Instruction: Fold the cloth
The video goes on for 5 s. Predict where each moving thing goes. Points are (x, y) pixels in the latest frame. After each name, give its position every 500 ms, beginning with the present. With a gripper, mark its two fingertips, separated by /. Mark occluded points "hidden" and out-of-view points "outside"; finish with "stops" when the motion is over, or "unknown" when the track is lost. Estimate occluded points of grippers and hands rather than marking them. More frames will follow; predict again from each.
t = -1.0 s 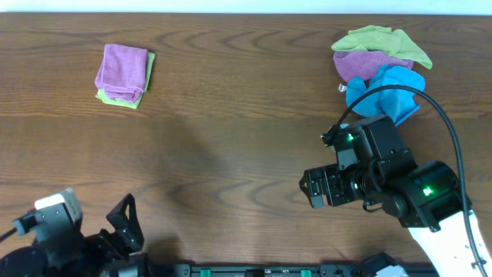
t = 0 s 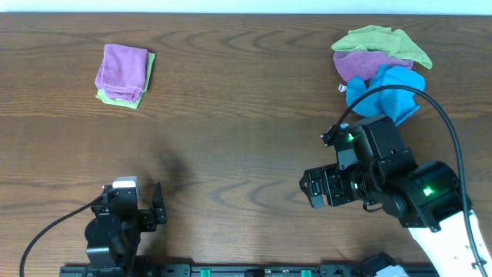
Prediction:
robot's right gripper: (301, 184)/(341, 175) (301, 184)/(341, 175) (301, 184)/(341, 175) (301, 184)/(341, 175) (301, 155)/(342, 142) (353, 155)/(399, 151) (341, 184)/(381, 182) stops

